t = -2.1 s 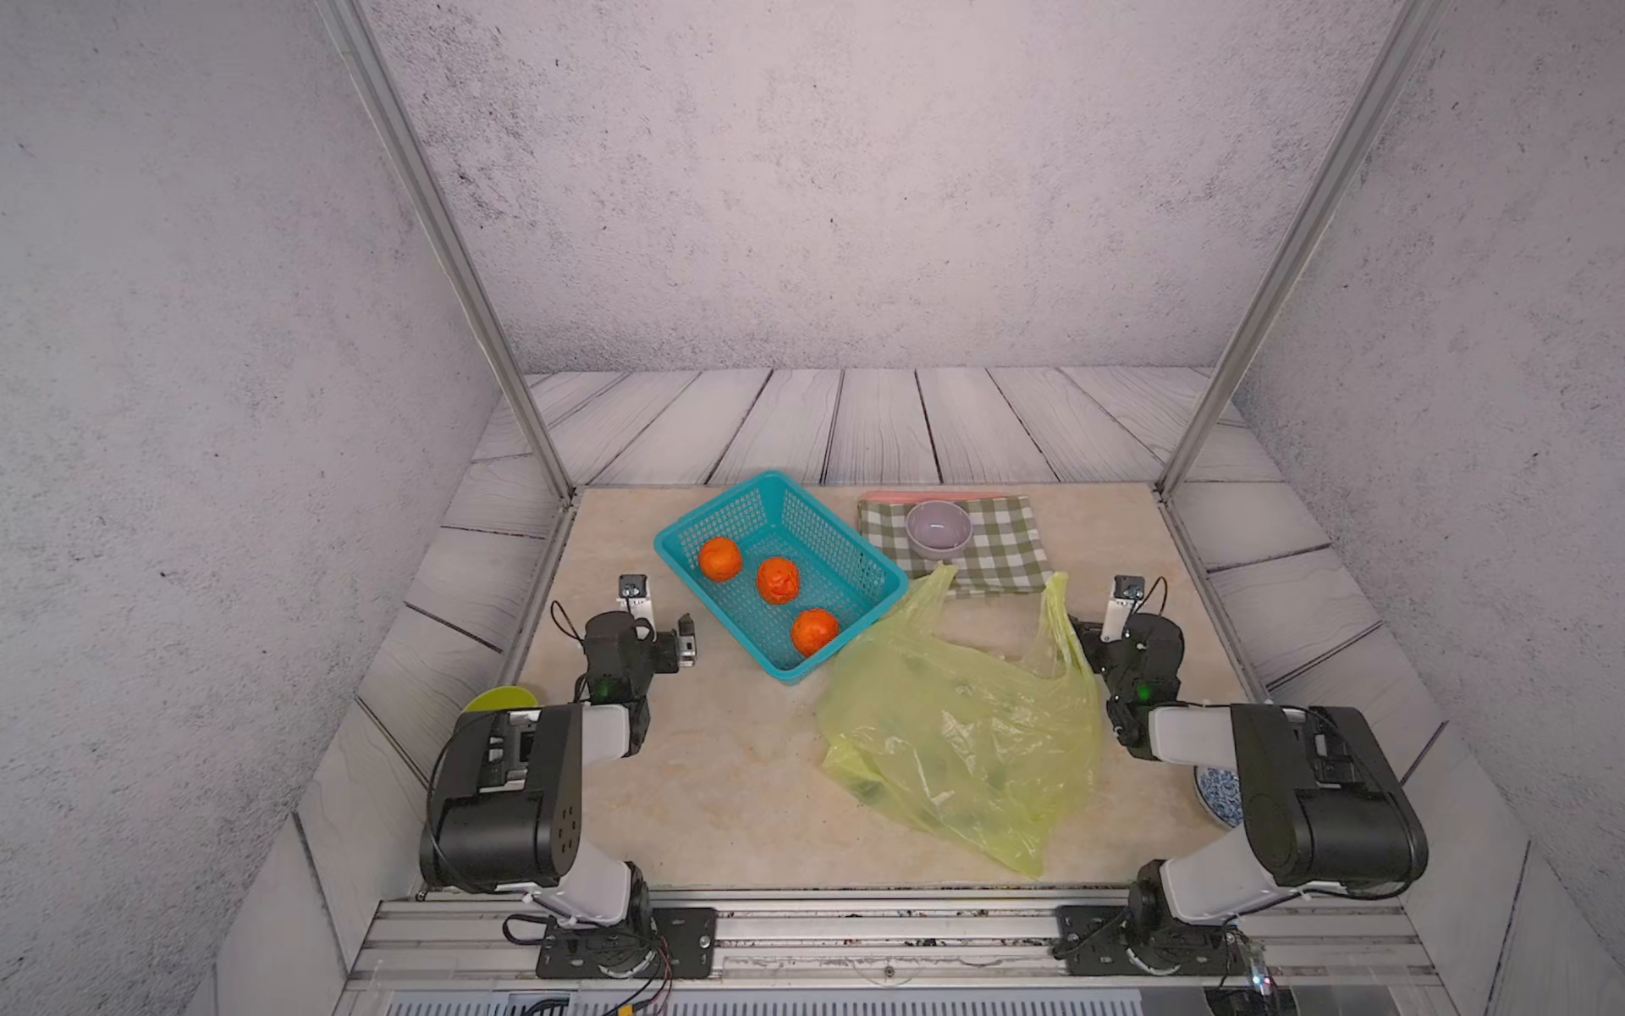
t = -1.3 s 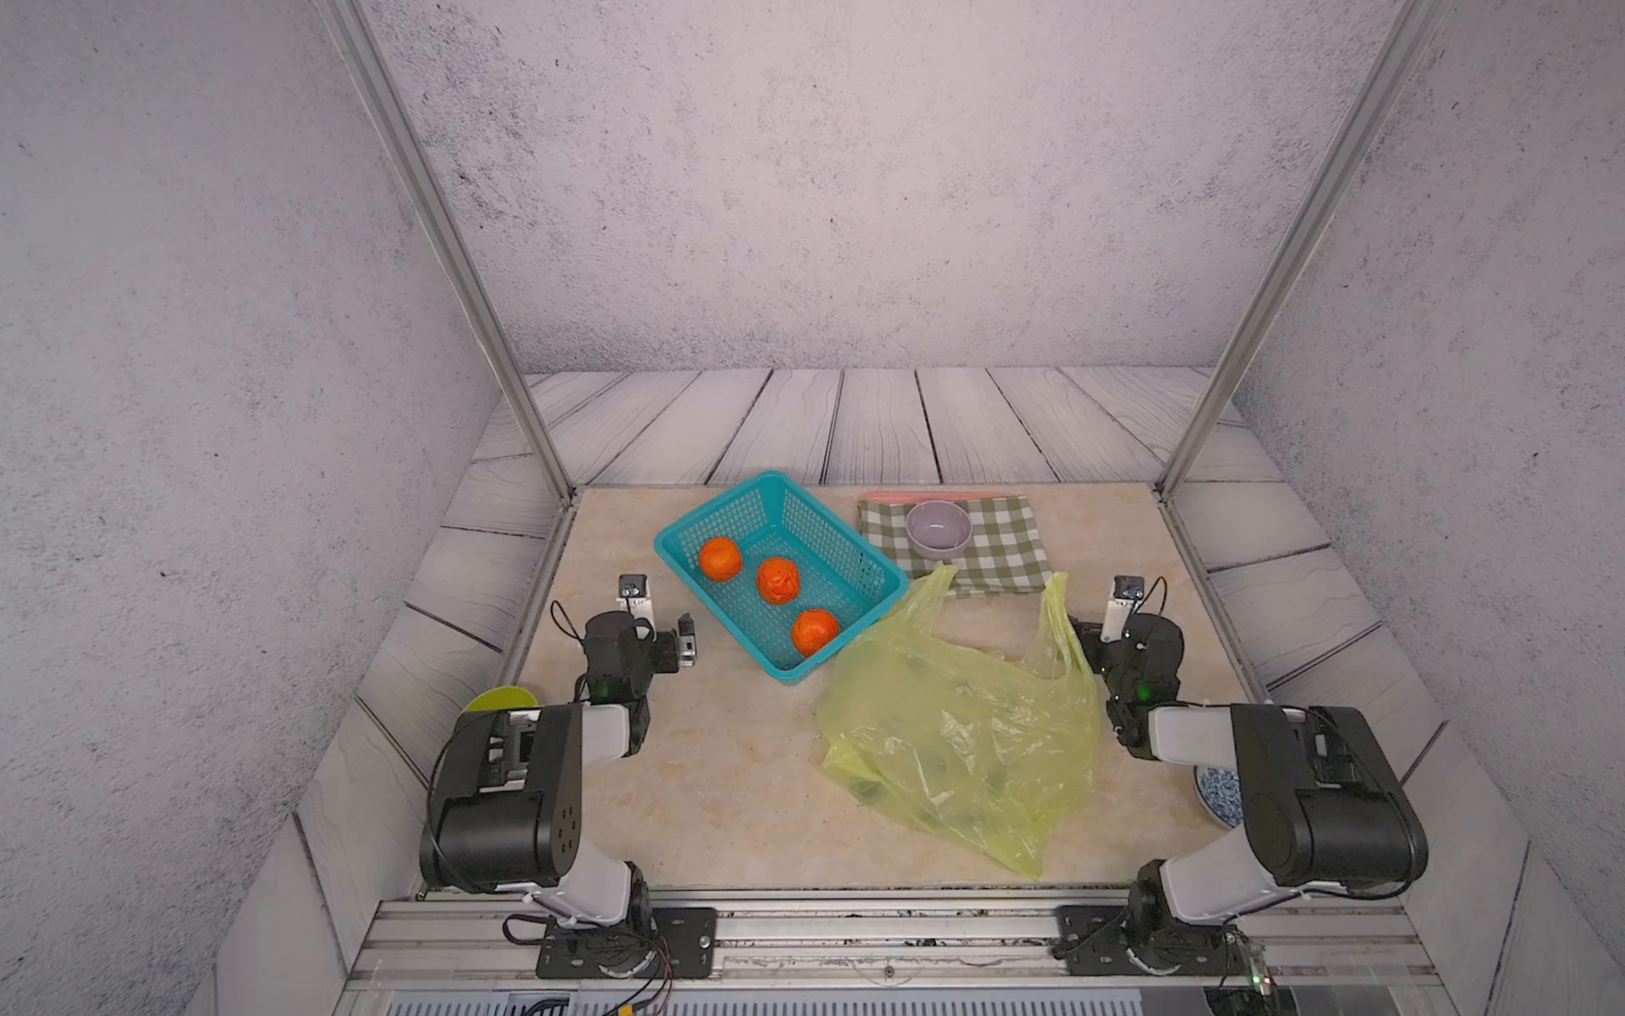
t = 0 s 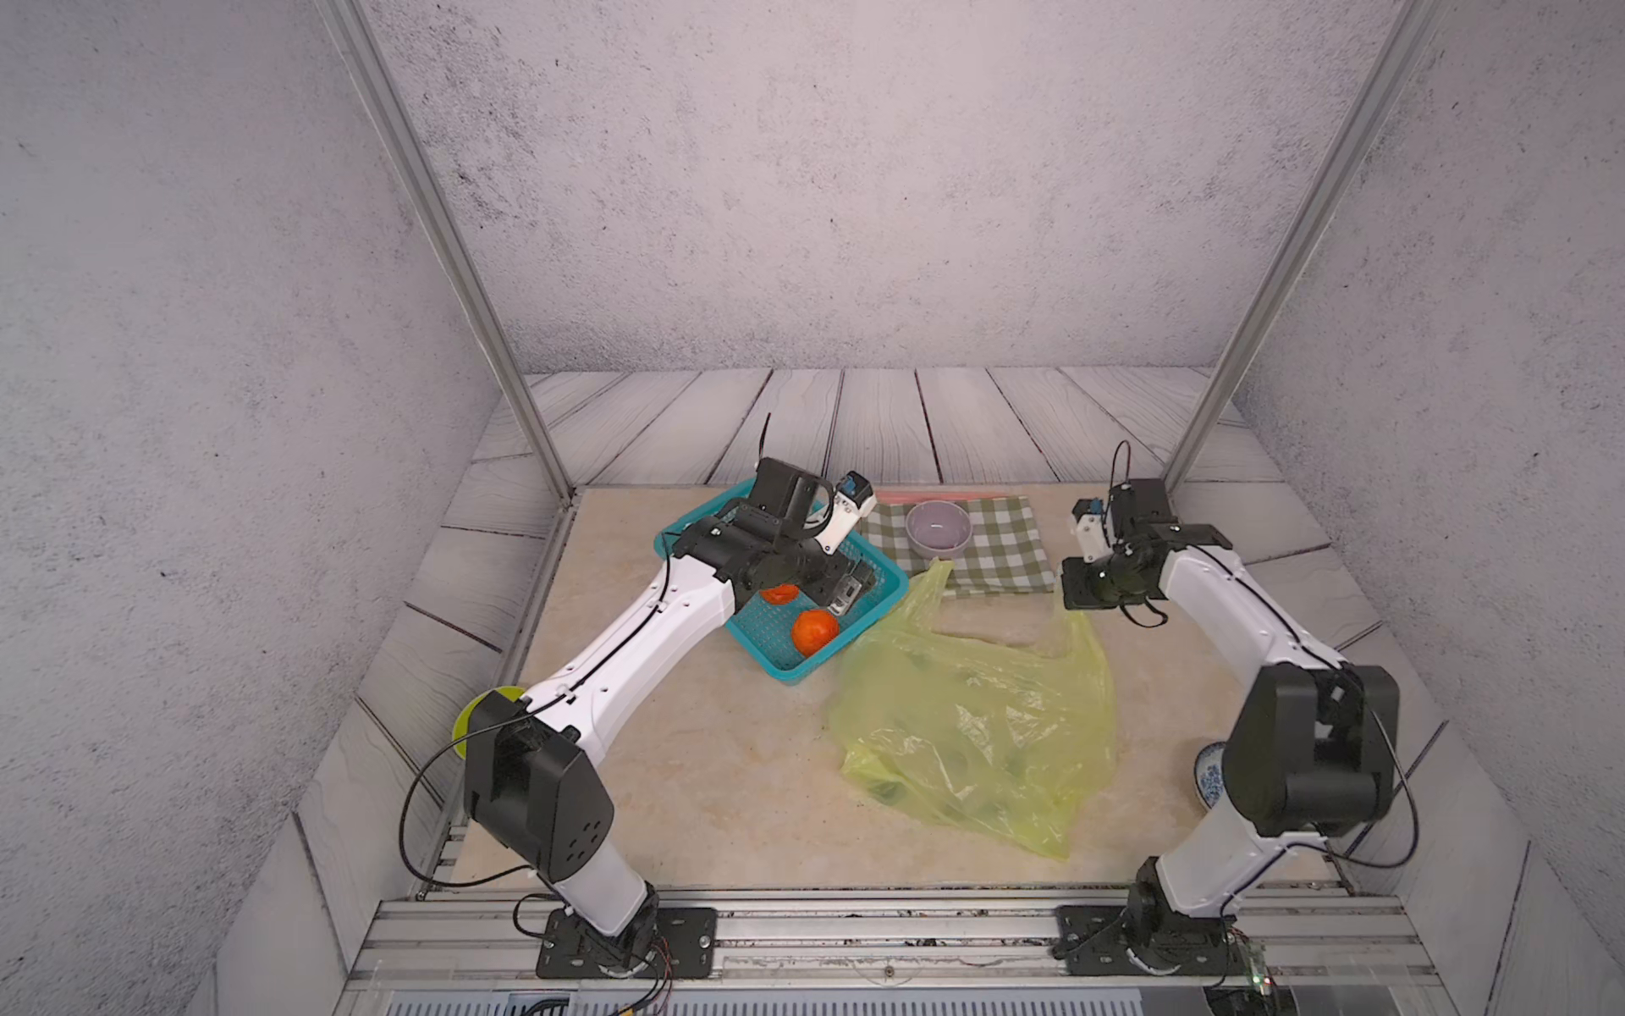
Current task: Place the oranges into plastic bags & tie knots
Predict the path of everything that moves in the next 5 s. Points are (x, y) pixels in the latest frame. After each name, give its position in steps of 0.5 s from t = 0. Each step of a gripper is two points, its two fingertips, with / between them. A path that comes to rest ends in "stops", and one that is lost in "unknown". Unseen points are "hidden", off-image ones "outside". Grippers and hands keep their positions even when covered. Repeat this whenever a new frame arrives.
yellow-green plastic bag: (980, 716) (1059, 599) (1057, 616) (1053, 646) (1050, 690) (1038, 671) (1021, 603) (985, 616) (987, 630) stops
robot's left gripper: (826, 548)/(871, 582) (889, 499)/(942, 511) (935, 517)/(943, 518) (967, 509)/(967, 510) (950, 539)/(950, 540) (936, 534)/(937, 535) (839, 530)/(882, 570) (822, 564)/(849, 606) (742, 544)/(783, 566) (760, 562)/(801, 579) (765, 574)/(804, 588)
robot's right gripper: (1069, 591)/(1070, 591) (1101, 492)/(1102, 492) (1069, 551)/(1082, 546) (1115, 567)/(1191, 509) (1002, 630)/(1050, 593) (983, 619)/(1033, 582) (1040, 550)/(1041, 549) (1013, 568)/(1013, 568) (1006, 579)/(1006, 579) stops

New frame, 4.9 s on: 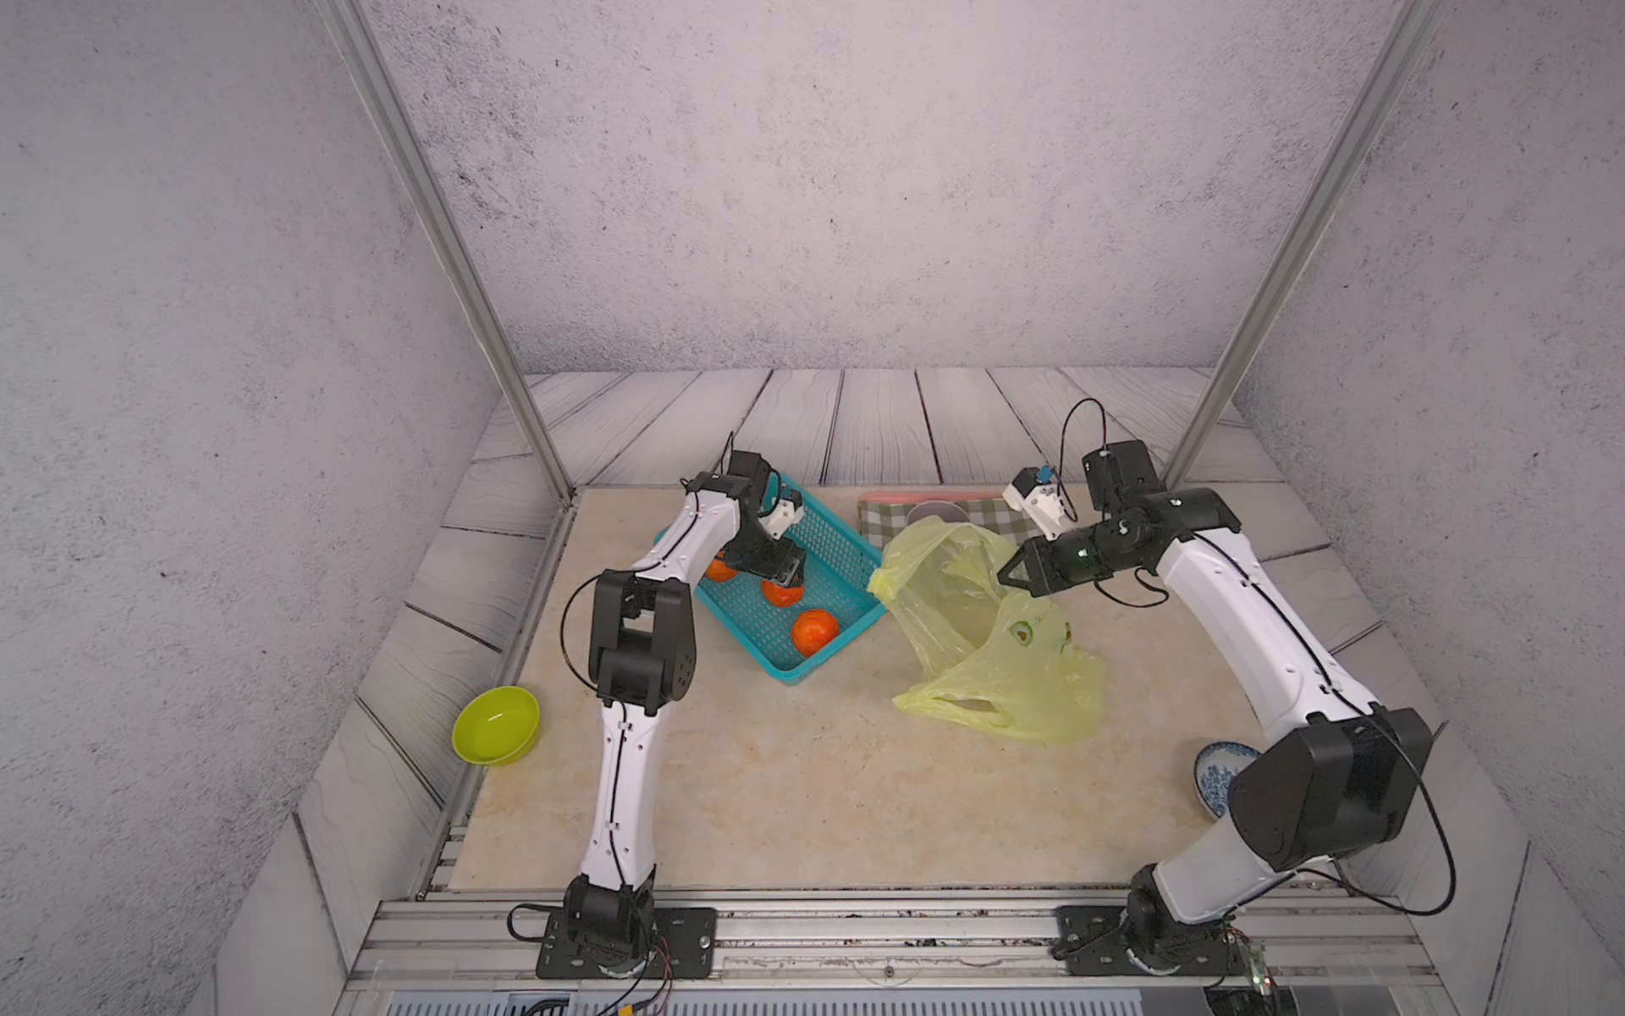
yellow-green plastic bag: (988, 632) (983, 635) (987, 637) (988, 640) (967, 641) (951, 648) (963, 648) (971, 638) stops
orange: (782, 584) (777, 582) (865, 601) (942, 621) (925, 598) (949, 612) (962, 670) (983, 689) (975, 691) stops
robot's left gripper: (767, 572)/(802, 584) (766, 571)/(797, 581) (831, 528)/(858, 561) (938, 598)/(958, 644) (912, 571)/(927, 616) (941, 584)/(953, 628) (929, 576)/(953, 639) (917, 544)/(943, 613) (742, 505)/(791, 536) (739, 569)/(781, 593) (757, 589)/(797, 611)
robot's right gripper: (999, 577)/(999, 577) (995, 579)/(995, 579) (995, 577)/(995, 577) (988, 580)/(989, 580) (975, 586)/(975, 586) (967, 589)/(967, 590) (967, 589)/(967, 589) (977, 592)/(978, 592) (988, 598)/(989, 598) stops

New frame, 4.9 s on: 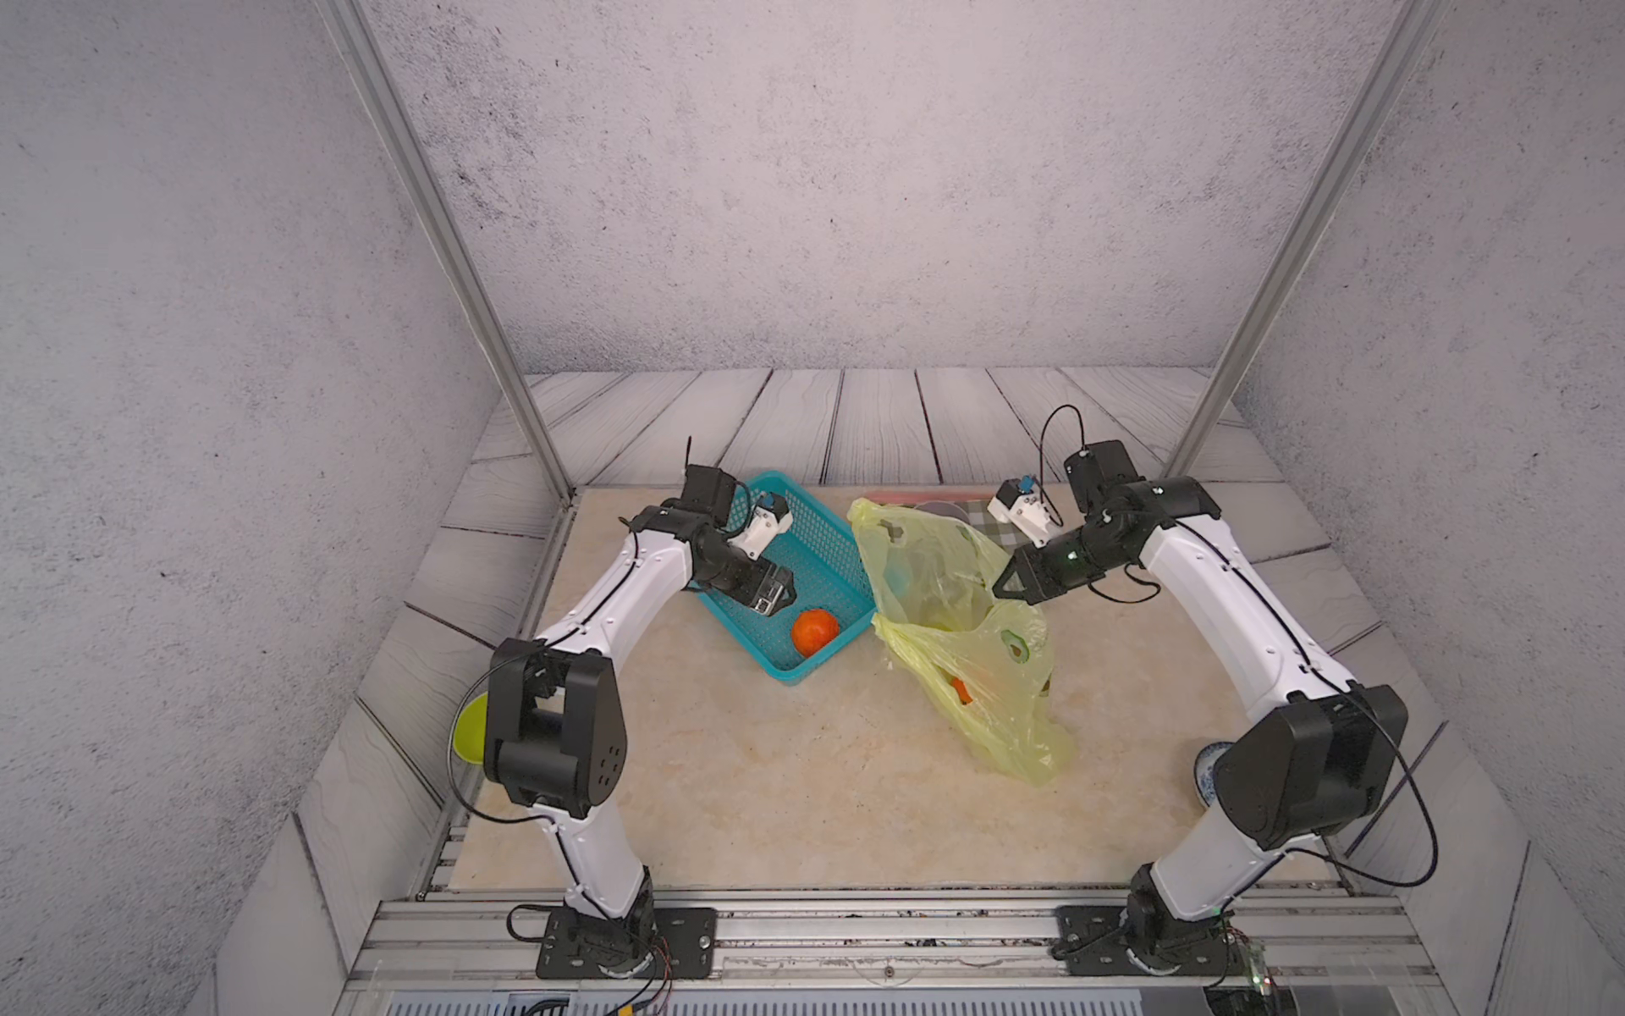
orange: (815, 630) (815, 630) (818, 628) (812, 589) (848, 573) (906, 596) (935, 645) (946, 681) (943, 675) stops
robot's left gripper: (754, 577)/(794, 599) (770, 602)/(810, 624) (801, 621)/(833, 637) (790, 598)/(819, 611) (819, 541)/(842, 574) (902, 570)/(922, 608) (925, 585)/(947, 623) (911, 563)/(941, 617) (725, 541)/(769, 572) (696, 541)/(736, 568) (702, 550)/(740, 574)

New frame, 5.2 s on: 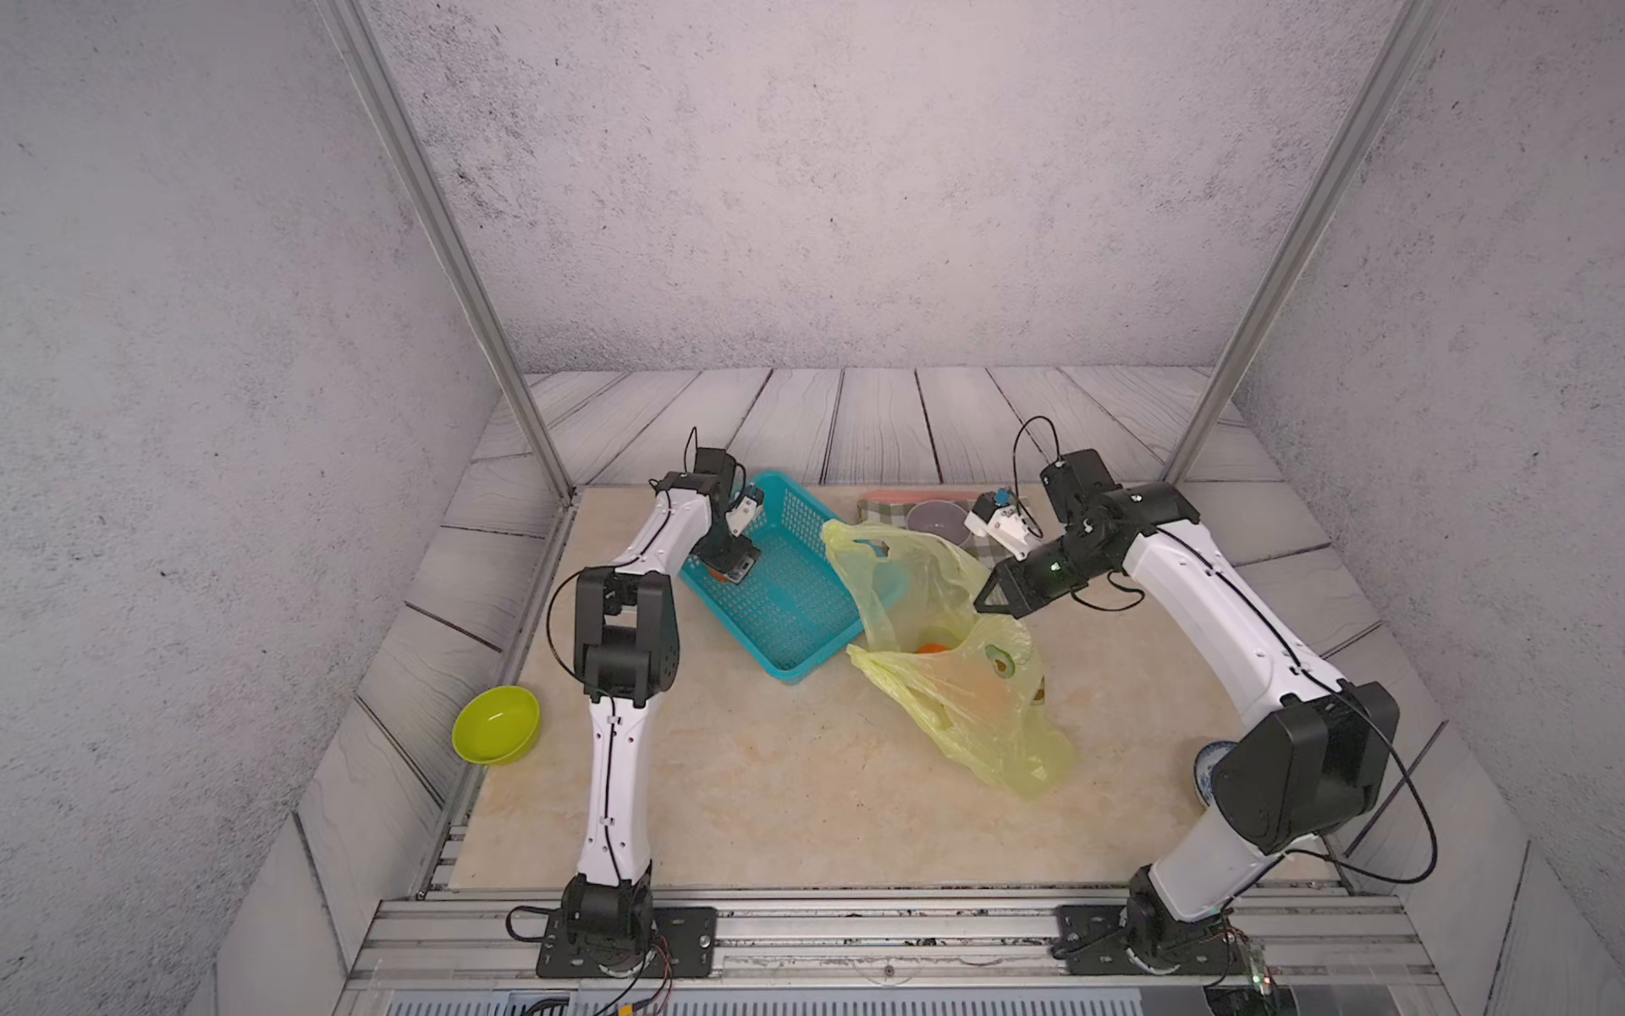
yellow-green plastic bag: (952, 653) (953, 653) (955, 653) (960, 657) (967, 663) (924, 640) (909, 663) (900, 653) stops
orange: (967, 691) (967, 691) (967, 691) (967, 692) (967, 696) (934, 714) (914, 770) (916, 768) (925, 760) stops
orange: (934, 665) (934, 665) (934, 665) (936, 673) (939, 691) (934, 686) (937, 723) (940, 720) (940, 713) stops
orange: (726, 561) (739, 543) (780, 509) (884, 569) (929, 650) (906, 645) (896, 695) (894, 688) (885, 676) stops
robot's left gripper: (708, 555)/(745, 577) (729, 544)/(758, 561) (740, 470)/(778, 491) (898, 576)/(921, 616) (912, 609)/(933, 664) (815, 535)/(849, 599) (855, 599)/(872, 658) (764, 521)/(797, 586) (831, 540)/(832, 540) stops
robot's right gripper: (976, 606)/(978, 606) (976, 606)/(978, 605) (980, 605)/(983, 604) (981, 605)/(984, 604) (983, 607)/(985, 606) (977, 601)/(979, 600) (978, 597)/(980, 595) (980, 591)/(983, 589) (973, 560)/(1004, 535) (946, 662)/(964, 587) (889, 654)/(917, 591)

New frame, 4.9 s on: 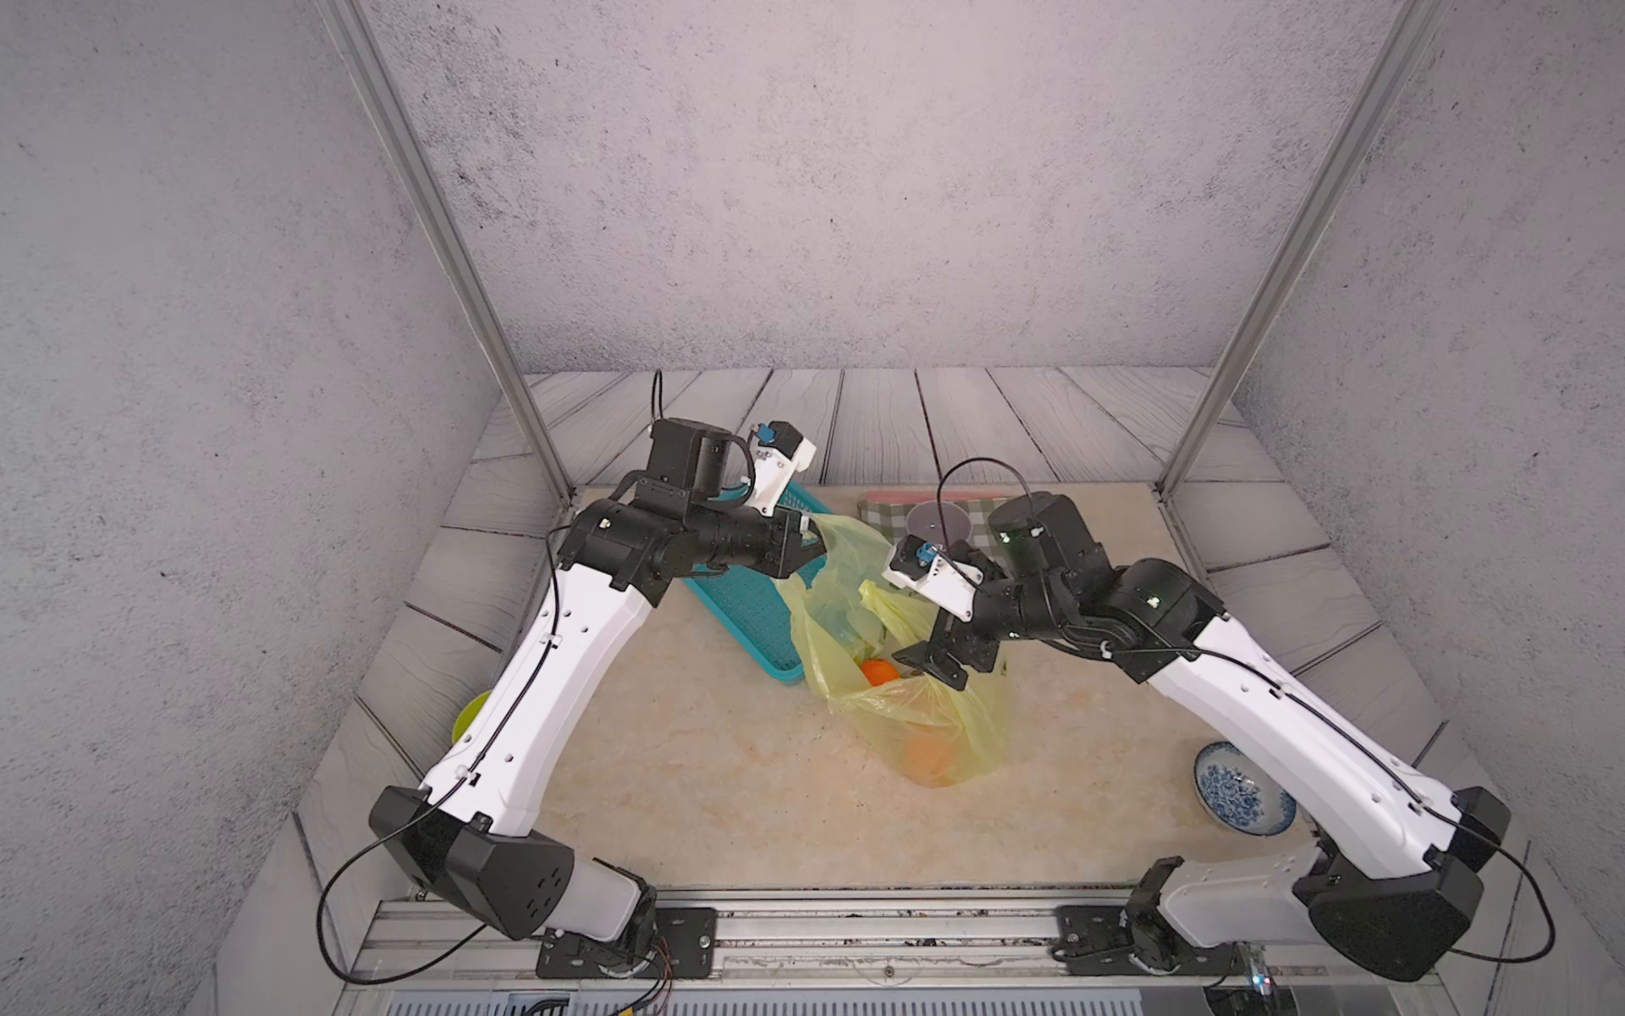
yellow-green plastic bag: (901, 648) (899, 645) (937, 629) (949, 637) stops
orange: (929, 754) (929, 747) (988, 721) stops
orange: (934, 711) (908, 709) (949, 697) (969, 698) (947, 681) (944, 681) (942, 681) (942, 679) (944, 686) (971, 698) (965, 696)
orange: (881, 678) (874, 690) (890, 700) (901, 711) (904, 714) (904, 714) (904, 716) (904, 716) (904, 714) (904, 707) (902, 701)
robot's left gripper: (832, 541)/(832, 541) (817, 532)/(818, 532) (788, 519)/(820, 534) (783, 532)/(807, 602) (846, 516)/(846, 595) (887, 542)/(875, 605) (900, 549)/(882, 618) (925, 551)/(914, 628) (946, 553)/(947, 558) (871, 500)/(872, 501) (829, 496)/(858, 544)
robot's right gripper: (893, 655)/(920, 583) (938, 587)/(939, 585) (1006, 541)/(1006, 541) (1005, 549)/(1006, 549) (1001, 554)/(1001, 553) (1000, 558)/(1000, 557) (998, 560)/(999, 560) (997, 564)/(997, 563) (996, 569)/(997, 568) (1028, 543)/(1030, 542) (1025, 539)/(1026, 538)

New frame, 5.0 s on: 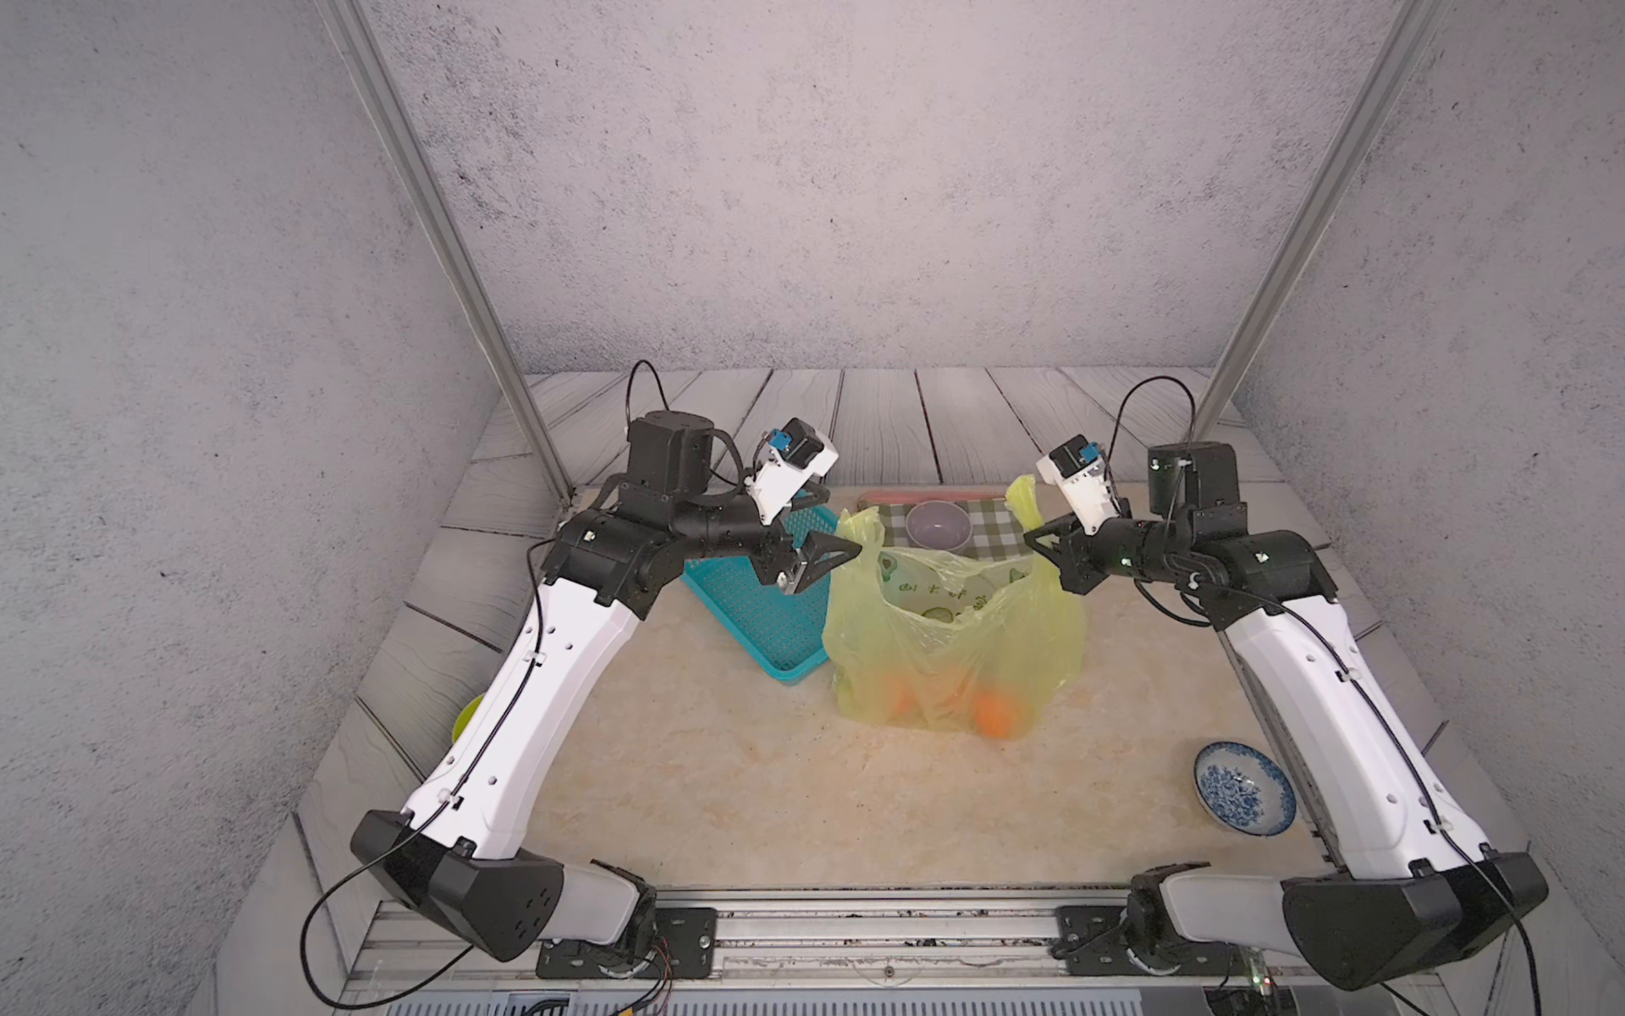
robot's left gripper: (828, 497)/(858, 548) (872, 517)/(879, 559) (871, 507)/(872, 507) (925, 545)/(925, 546) (911, 552)/(923, 576) (861, 521)/(878, 553) (856, 536)/(866, 584) (896, 555)/(898, 571) (897, 555)/(899, 570) (869, 539)/(874, 574) (846, 509)/(851, 575)
robot's right gripper: (1024, 539)/(1025, 538) (1010, 552)/(1012, 551) (1019, 548)/(1022, 545) (950, 609)/(951, 603) (949, 615)/(952, 601) (944, 609)/(945, 607) (940, 615)/(940, 613) (938, 605)/(938, 603) (930, 593)/(931, 590) stops

